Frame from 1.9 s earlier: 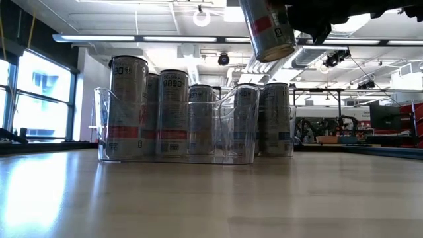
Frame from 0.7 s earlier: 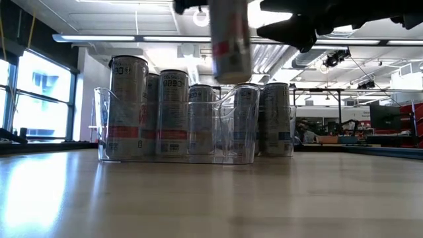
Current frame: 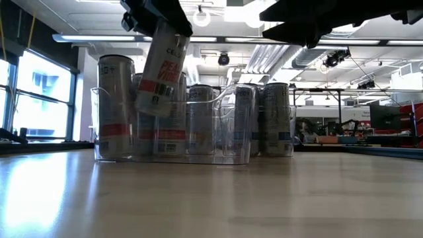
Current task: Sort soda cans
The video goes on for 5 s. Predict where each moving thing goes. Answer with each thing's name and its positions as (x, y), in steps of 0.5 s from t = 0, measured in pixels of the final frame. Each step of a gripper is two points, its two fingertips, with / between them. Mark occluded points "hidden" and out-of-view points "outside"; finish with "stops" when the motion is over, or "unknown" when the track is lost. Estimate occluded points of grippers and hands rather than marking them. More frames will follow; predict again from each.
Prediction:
silver can with red band: (163, 67) (168, 85) (170, 97) (168, 102) (169, 108) (166, 108) (166, 108) (162, 108) (152, 108) stops
robot's left gripper: (179, 45)/(190, 36) (183, 65)/(198, 59) (181, 69)/(199, 64) (177, 77)/(196, 73) (174, 78)/(196, 74) (174, 59)/(194, 49) (148, 26)/(161, 9) (69, 68)/(84, 65) (42, 106)/(60, 105) (47, 110)/(65, 105) (37, 119)/(55, 117)
robot's right gripper: (259, 17)/(262, 34) (259, 21)/(262, 38) (260, 25)/(263, 41) (260, 25)/(263, 41) (260, 25)/(263, 41) (260, 27)/(263, 43) (234, 37)/(234, 54) (182, 101)/(185, 103) (169, 112)/(172, 115) (167, 109)/(169, 111) (208, 91)/(210, 92)

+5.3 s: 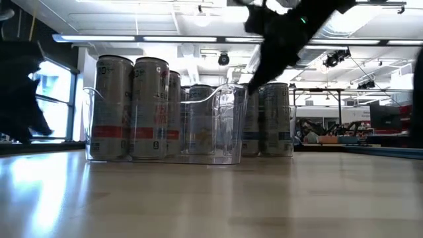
silver can with red band: (149, 108) (149, 108) (149, 108) (151, 107) (150, 103) (135, 102) (134, 102) (131, 102) (114, 102) (105, 101) (103, 101)
silver can with red band: (112, 107) (112, 107) (112, 107) (112, 106) (104, 101) (86, 97) (85, 97) (81, 97) (64, 96) (52, 94) (50, 94)
clear plastic bin: (165, 126) (165, 126) (165, 126) (166, 125) (164, 123) (148, 122) (147, 122) (142, 122) (122, 121) (112, 120) (110, 120)
robot's left gripper: (30, 135)/(48, 132) (68, 139)/(76, 142) (83, 133)/(94, 136) (100, 131)/(103, 131) (85, 128)/(85, 128) (41, 150)/(41, 150) (39, 149)/(39, 149) (61, 148)/(61, 148) (26, 162)/(26, 162) (3, 165)/(3, 165) (5, 163)/(5, 163)
robot's right gripper: (245, 90)/(245, 91) (252, 122)/(255, 124) (246, 118)/(249, 120) (245, 117)/(248, 119) (240, 114)/(243, 117) (230, 121)/(233, 124) (240, 116)/(242, 118) (231, 131)/(234, 134) (198, 134)/(202, 136) (197, 121)/(200, 122) (248, 124)/(249, 123)

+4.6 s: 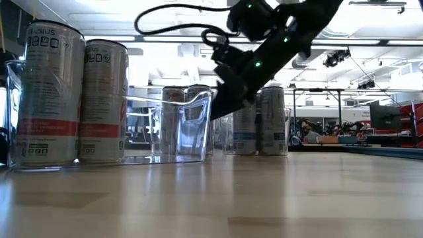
silver can with red band: (103, 101) (103, 101) (101, 103) (94, 106) (86, 107) stops
silver can with red band: (50, 94) (50, 94) (54, 96) (57, 99) (54, 101) stops
silver can with red band: hidden hidden hidden (29, 104) (19, 105) stops
clear plastic bin: (110, 120) (110, 120) (99, 122) (85, 124) (75, 125) stops
clear plastic bin: (187, 131) (187, 131) (187, 131) (183, 131) (177, 131) (177, 131) (177, 131) (177, 131) (177, 131) (182, 131) (196, 131)
clear plastic bin: (255, 131) (255, 131) (255, 131) (255, 131) (255, 131) (255, 131) (255, 131) (255, 131) (256, 131) (261, 131) (273, 131)
silver can with yellow band: (199, 120) (199, 120) (199, 120) (190, 119) (176, 119) (175, 119) (175, 119) (175, 119) (174, 119) (180, 119) (197, 119)
silver can with orange print: (173, 120) (173, 120) (173, 120) (166, 120) (155, 120) (155, 120) (155, 120) (155, 120) (156, 120) (162, 121) (177, 121)
silver can with orange print: hidden hidden hidden hidden (189, 122) (189, 122) (189, 122) (189, 122) (190, 122) (196, 122) (212, 121)
silver can with blue band: (245, 121) (245, 121) (245, 121) (245, 121) (245, 121) (245, 121) (245, 121) (245, 121) (245, 121) (249, 121) (260, 121)
silver can with blue band: (273, 121) (273, 121) (273, 121) (273, 121) (273, 121) (273, 121) (273, 121) (273, 121) (273, 121) (277, 121) (288, 120)
silver can with blue band: (258, 123) (258, 123) (258, 123) (258, 123) (258, 123) (258, 123) (258, 123) (258, 123) (259, 123) (262, 123) (273, 123)
robot's left gripper: (3, 164)/(3, 164) (8, 162)/(8, 162) outside outside outside outside outside outside outside stops
robot's right gripper: (205, 118)/(208, 118) (247, 123)/(247, 124) (190, 137)/(193, 138) (168, 135)/(173, 136) (155, 150)/(159, 149) (187, 109)/(189, 109) (186, 100)/(190, 98) (189, 116)/(190, 112) (187, 110)/(187, 109) (192, 109)/(192, 109) (211, 114)/(211, 114)

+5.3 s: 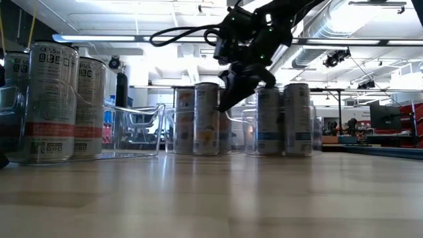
silver can with red band: (87, 108) (87, 108) (95, 110) (112, 113) (123, 116) (125, 116) (135, 117) (143, 119) stops
silver can with red band: (52, 102) (53, 102) (65, 104) (94, 109) (106, 112) (109, 112) (123, 114) (135, 116) (139, 117) stops
silver can with red band: (21, 106) (22, 106) (33, 107) (58, 110) (73, 113) (76, 113) (90, 115) (105, 117) (110, 118) stops
clear plastic bin: (75, 126) (75, 126) (82, 126) (98, 128) (110, 128) (111, 128) (119, 129) (124, 129) stops
silver can with yellow band: (206, 119) (216, 119) stops
robot's left gripper: outside (3, 165)/(3, 165) (11, 163)/(11, 163) (92, 141)/(92, 141) (121, 139)/(121, 139) (28, 162)/(28, 162) (82, 149)/(82, 149) (152, 128)/(152, 128) (153, 98)/(153, 98) (74, 150)/(74, 150) (81, 149)/(81, 149)
robot's right gripper: (223, 111)/(222, 111) (235, 113)/(231, 112) (246, 96)/(242, 94) (247, 80)/(241, 82) (240, 73)/(235, 75) (261, 107)/(254, 108) (251, 113)/(247, 113) (292, 80)/(291, 83) (358, 124)/(364, 123) (339, 135)/(341, 134) (320, 129)/(320, 129)

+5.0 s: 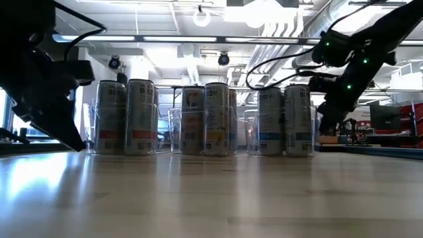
silver can with red band: (139, 117) (138, 117) (138, 117) (144, 118) (150, 118) (155, 119) (155, 119) (157, 119) (164, 120) stops
silver can with red band: (110, 118) (109, 118) (109, 118) (115, 118) (120, 119) (125, 119) (127, 119) (129, 120) (136, 120) stops
silver can with red band: hidden hidden hidden hidden hidden (137, 122) (138, 122) (140, 122) (147, 122) stops
clear plastic bin: (126, 129) (124, 129) (124, 129) (129, 129) (134, 130) (138, 130) (139, 130) (141, 130) (146, 130) stops
clear plastic bin: (209, 131) (204, 131) (204, 131) (206, 131) (208, 131) (210, 132) (210, 132) (210, 132) (215, 132) stops
silver can with yellow band: (216, 119) (215, 119) (215, 119) (219, 119) (222, 119) (225, 120) (225, 120) (226, 120) (232, 120) stops
silver can with orange print: (192, 120) (190, 120) (190, 120) (193, 120) (196, 120) (198, 120) (198, 120) (199, 120) (204, 121) stops
robot's left gripper: (81, 149)/(81, 149) (73, 151)/(73, 151) (50, 146)/(55, 148) (75, 129)/(82, 130) (104, 123)/(109, 124) (79, 128)/(83, 128) (85, 132)/(85, 132) (98, 129)/(98, 129) (110, 140)/(110, 140) (118, 142)/(118, 142) (115, 140)/(115, 140)
robot's right gripper: (320, 129)/(320, 129) (305, 137)/(306, 137) (306, 138)/(307, 137) (310, 114)/(311, 114) (300, 104)/(301, 104) (318, 98)/(319, 98) (332, 114)/(333, 114) (320, 135)/(321, 135) (319, 137)/(319, 137) (314, 137)/(314, 137) (315, 131)/(315, 131)

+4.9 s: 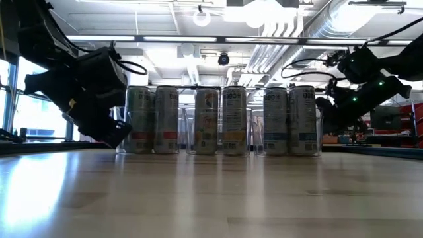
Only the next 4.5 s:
silver can with red band: (167, 120) (165, 120) (165, 120) (176, 120) stops
silver can with red band: (137, 120) (136, 120) (136, 120) (147, 120) stops
silver can with red band: (149, 122) (147, 122) (147, 122) (156, 122) stops
clear plastic bin: (147, 130) (147, 130) (147, 130) (158, 131) stops
clear plastic bin: (217, 132) (218, 132) (218, 132) (229, 132) stops
clear plastic bin: (288, 132) (290, 132) (290, 132) (298, 132) stops
silver can with yellow band: (235, 120) (235, 120) (235, 120) (245, 121) stops
silver can with orange print: (206, 121) (206, 121) (206, 121) (216, 121) stops
silver can with blue band: (276, 121) (278, 121) (278, 121) (288, 121) stops
silver can with blue band: (303, 120) (305, 120) (305, 120) (313, 121) stops
robot's left gripper: (117, 141)/(117, 141) (114, 137)/(114, 137) (115, 137)/(115, 137) (128, 134)/(128, 134) (123, 135)/(123, 135) (138, 80)/(138, 80) (142, 61)/(142, 61) (147, 75)/(147, 75) (132, 86)/(132, 86) (120, 65)/(120, 65)
robot's right gripper: (313, 134)/(313, 134) (322, 115)/(322, 115) (308, 126)/(308, 126) (294, 129)/(294, 129) (300, 102)/(300, 102) (319, 35)/(319, 35) (328, 26)/(328, 26) (327, 39)/(327, 39) (326, 70)/(326, 70) (326, 71)/(326, 71)

